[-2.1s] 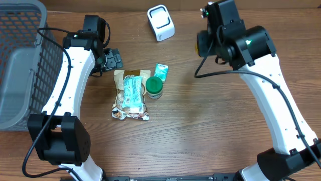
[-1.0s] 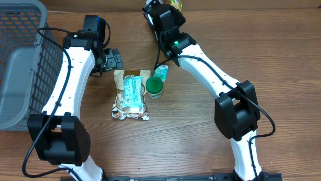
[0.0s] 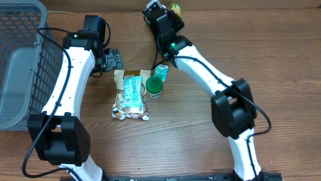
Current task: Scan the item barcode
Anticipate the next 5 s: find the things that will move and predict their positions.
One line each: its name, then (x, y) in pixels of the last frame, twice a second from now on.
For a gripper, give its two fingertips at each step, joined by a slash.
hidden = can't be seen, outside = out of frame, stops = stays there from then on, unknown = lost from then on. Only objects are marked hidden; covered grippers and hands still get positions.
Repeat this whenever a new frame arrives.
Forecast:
yellow oil bottle: (174, 11) hidden (251, 63) (251, 69) (250, 72) stops
jar with green lid: (154, 87) (154, 87) (154, 87) (154, 87) (154, 87) (154, 87) (154, 87) (154, 87) (154, 87) (154, 87) (160, 90)
robot's right gripper: (168, 17)/(173, 14) (224, 20)/(232, 20) (253, 55)/(260, 58) (252, 63)/(258, 67) (247, 63)/(262, 71) (250, 38)/(267, 46) (188, 52)/(208, 55) (145, 57)/(172, 59) (152, 68)/(175, 73) (146, 75)/(166, 80) (152, 87)/(166, 90)

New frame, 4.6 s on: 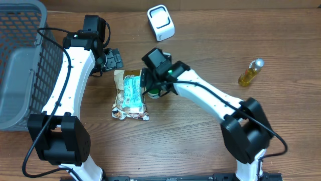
jar with green lid: (154, 87) (163, 91) (171, 96) stops
robot's right gripper: (145, 80)/(164, 84) (154, 89)/(169, 92) (166, 94)/(183, 95) (165, 92)/(188, 96) (168, 94)/(180, 97) (162, 96)/(186, 95) (162, 93)/(185, 97) (164, 95)/(185, 101) (164, 96)/(183, 101) (162, 95)/(184, 101) (164, 96)/(180, 101)

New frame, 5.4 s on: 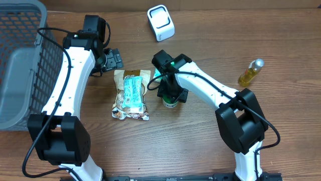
jar with green lid: (171, 97) (178, 100) (173, 107) (168, 110) (166, 110) (166, 110) (167, 109) (171, 107) hidden hidden hidden
robot's right gripper: (165, 97)/(178, 101) (172, 99)/(186, 103) (166, 105)/(180, 112) (161, 107)/(174, 115) (159, 106)/(172, 115) (159, 106)/(172, 115) (159, 106)/(172, 114) (169, 98)/(182, 100) (176, 55)/(190, 55) (165, 8)/(179, 7) (157, 8)/(170, 4)

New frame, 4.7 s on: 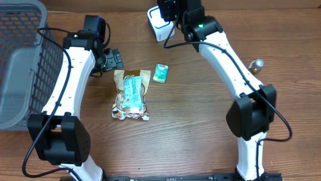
jar with green lid: hidden hidden hidden (164, 12) (185, 33) (205, 54) (219, 81) (223, 86) stops
robot's right gripper: (161, 1)/outside (156, 7)/(169, 1) (155, 9)/(167, 3) (155, 12)/(167, 6) (156, 9)/(169, 4) (196, 52)/(211, 52) (213, 82)/(227, 86) (218, 84)/(231, 88) (216, 84)/(233, 90) (215, 76)/(233, 81) (200, 59)/(214, 66)

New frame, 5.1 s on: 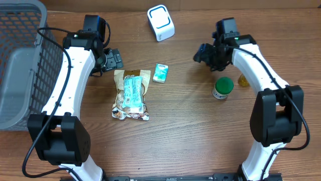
small teal tissue pack: (160, 73) (160, 73) (160, 73) (160, 73) (165, 74) (172, 77) (179, 79) (181, 80) (178, 87) (175, 89) (179, 79)
robot's right gripper: (195, 58)/(208, 65) (162, 66)/(175, 70) (162, 69)/(170, 71) (162, 72)/(169, 75) (165, 76)/(165, 76) (175, 72)/(175, 72) (184, 80)/(184, 80) (185, 78)/(185, 78) (184, 85)/(184, 85) (180, 87)/(180, 87) (174, 81)/(174, 81)

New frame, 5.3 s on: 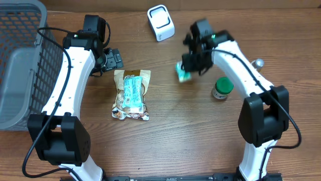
small teal tissue pack: (183, 71) (183, 10) hidden (164, 9) (163, 10) (161, 11) (160, 12) hidden (193, 92) (197, 96) (197, 96)
robot's right gripper: (187, 68)/(187, 68) (190, 15)/(190, 15) (175, 3)/(175, 3) (170, 14)/(170, 14) (165, 12)/(165, 12) (165, 17)/(165, 17) (169, 18)/(169, 18) (193, 63)/(193, 63) (198, 92)/(200, 92) (186, 90)/(203, 91) (149, 76)/(169, 80)

